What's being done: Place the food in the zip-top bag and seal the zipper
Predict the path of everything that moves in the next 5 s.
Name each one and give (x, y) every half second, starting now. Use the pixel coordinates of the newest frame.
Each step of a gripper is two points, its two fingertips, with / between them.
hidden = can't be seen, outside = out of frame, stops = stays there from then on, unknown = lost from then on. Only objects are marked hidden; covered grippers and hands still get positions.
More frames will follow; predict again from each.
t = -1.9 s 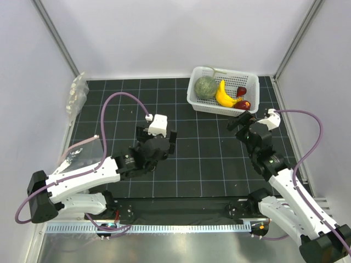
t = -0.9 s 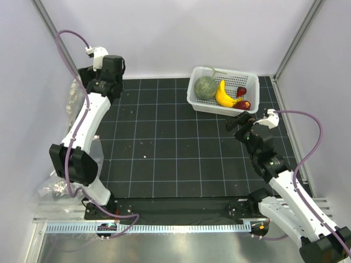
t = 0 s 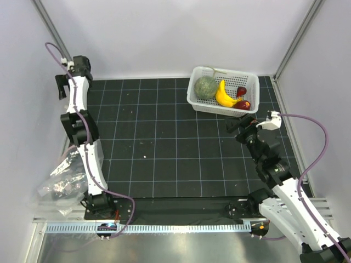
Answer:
clear polka-dot zip-top bag: hidden (90, 96) (140, 95) (184, 120) (207, 141) (209, 146) (209, 149) (205, 145) (201, 141) (195, 143) (188, 149)
robot's left gripper: (62, 99)/(79, 96) (99, 99)/(99, 99) (154, 100)/(154, 100) (189, 132)/(189, 132) (175, 132)/(189, 130) (176, 136)/(193, 138) (174, 138)/(181, 138) (170, 136)/(176, 135) (167, 128)/(185, 130) (171, 131)/(189, 135) (177, 128)/(194, 132)
robot's right gripper: (227, 118)/(241, 126) (228, 118)/(242, 127) (224, 120)/(239, 127) (222, 119)/(238, 126) (222, 120)/(237, 126) (222, 126)/(238, 134) (225, 138)/(237, 146) (224, 141)/(224, 141) (219, 128)/(219, 128) (205, 132)/(205, 132) (192, 141)/(192, 141)

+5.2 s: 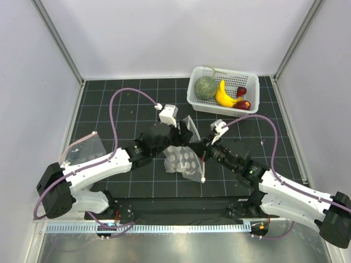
clear polka-dot zip-top bag: (185, 152) (185, 153) (183, 153) (184, 149) (191, 140) (192, 139) (192, 139) (191, 139) (191, 136) (184, 131) (179, 135)
robot's left gripper: (180, 130)/(192, 133) (186, 132)/(186, 132) (184, 132)/(185, 132) (184, 131)/(184, 131) (187, 140)/(202, 147) (188, 139)/(194, 141) (185, 136)/(193, 139) (190, 138)/(199, 142) (189, 138)/(190, 138) (174, 133)/(174, 133) (167, 132)/(167, 133)
robot's right gripper: (189, 143)/(189, 143) (184, 147)/(194, 140) (192, 140)/(203, 134) (195, 138)/(196, 138) (203, 134)/(203, 134) (200, 134)/(201, 134) (203, 134)/(203, 134) (198, 135)/(199, 135) (203, 132)/(203, 132) (208, 131)/(208, 131) (200, 132)/(206, 133)

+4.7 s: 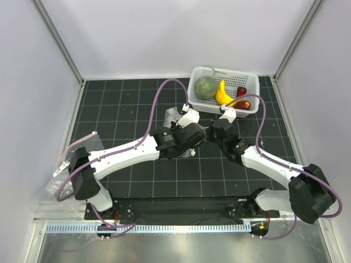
clear polka-dot zip-top bag: (184, 132) (176, 139) (166, 137) (170, 138) (170, 139) (169, 139) (168, 138) (167, 138) (166, 138) (169, 140) (179, 141)
green melon with stem: (206, 87) (206, 87) (206, 87) (206, 87) (206, 87) (206, 87) (206, 87) (210, 84) (222, 74) (227, 105) (231, 130)
robot's left gripper: (172, 135)/(173, 136) (167, 132)/(167, 132) (163, 131)/(163, 131) (164, 130)/(164, 130) (164, 131)/(164, 131) (165, 132)/(165, 132) (164, 132)/(164, 132) (162, 131)/(162, 131) (161, 130)/(161, 130) (167, 135)/(167, 135) (177, 135)/(177, 135)
robot's right gripper: (208, 130)/(208, 130) (195, 134)/(204, 134) (197, 120)/(214, 121) (213, 89)/(229, 97) (221, 79)/(232, 90) (222, 71)/(231, 81) (222, 68)/(227, 73) (223, 72)/(223, 72) (235, 53)/(236, 53) (243, 83)/(244, 83) (249, 102)/(249, 102)

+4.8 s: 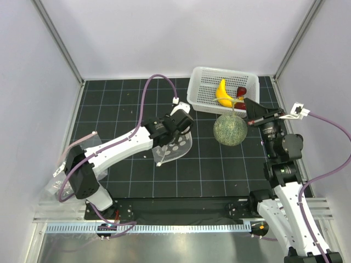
clear polka-dot zip-top bag: (172, 141) (192, 140) (208, 140) (217, 140) (202, 128) (193, 123) (214, 140) (242, 155) (246, 157) (242, 155) (240, 154)
green melon with stem: (230, 129) (233, 132) (232, 131) (227, 129) (217, 136) (214, 140) (231, 136) (240, 135) (235, 136) (232, 136) (235, 140)
robot's left gripper: (171, 136)/(171, 136) (193, 132)/(194, 132) (209, 135)/(209, 135) (212, 134)/(213, 134) (207, 125)/(207, 125) (206, 125)/(206, 125) (213, 131)/(213, 131) (248, 149)/(248, 149) (238, 146)/(238, 146) (229, 146)/(229, 146) (228, 145)/(228, 145)
robot's right gripper: (247, 98)/(247, 98) (256, 105)/(256, 105) (252, 106)/(252, 106) (250, 103)/(251, 103) (235, 111)/(235, 111) (221, 114)/(222, 114) (232, 108)/(233, 108) (259, 111)/(259, 111) (256, 119)/(256, 119) (259, 125)/(260, 125) (262, 126)/(263, 126)

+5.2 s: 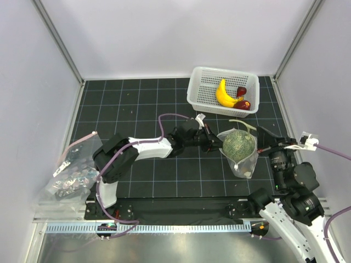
clear polka-dot zip-top bag: (240, 153) (236, 151) (230, 150) (225, 150) (218, 151) (203, 142) (181, 137) (161, 126) (165, 133) stops
green melon with stem: (239, 145) (235, 147) (230, 151) (226, 154) (218, 157) (200, 150) (175, 143) (154, 130) (157, 137) stops
red apple: (242, 105) (242, 105) (242, 105) (242, 105) (242, 105) hidden (242, 105) hidden hidden (243, 106) (242, 112)
robot's left gripper: (226, 146)/(226, 145) (221, 145)/(222, 145) (216, 142)/(216, 142) (214, 139)/(214, 139) (208, 141)/(209, 141) (198, 135)/(199, 135) (173, 127)/(174, 127) (153, 118)/(154, 118) (155, 122)/(156, 122) stops
robot's right gripper: (259, 126)/(259, 126) (246, 126)/(247, 126) (238, 130)/(238, 130) (228, 132)/(229, 132) (209, 137)/(219, 135) (211, 129)/(224, 126) (204, 125)/(218, 123) (217, 97)/(235, 100) (214, 92)/(232, 91) (218, 98)/(231, 96) (219, 90)/(226, 91)

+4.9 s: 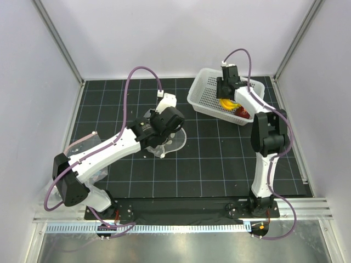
clear polka-dot zip-top bag: (165, 135) (166, 136) (169, 139) (170, 142) (171, 142) (180, 141) (176, 139) (173, 137) stops
green melon with stem: (159, 139) (159, 140) (160, 141) (161, 142) (163, 142) (173, 142) (172, 141) stops
yellow banana bunch: (228, 99) (221, 96) (207, 108) (190, 123) (181, 133) (184, 130) (180, 132) (176, 134) stops
robot's left gripper: (157, 124)/(157, 124) (159, 125)/(159, 125) (167, 129)/(167, 129) (166, 127)/(166, 128) (167, 127)/(167, 127) (177, 128)/(178, 128) (166, 123)/(166, 123) (166, 124)/(166, 124) stops
robot's right gripper: (219, 96)/(226, 95) (212, 87)/(219, 89) (199, 113)/(203, 112) (184, 127)/(184, 127) (176, 141)/(175, 138) (180, 137)/(181, 133) (174, 139)/(177, 138) (166, 143)/(170, 142) (166, 140)/(171, 138) (168, 141)/(177, 137) (172, 135)/(183, 130)

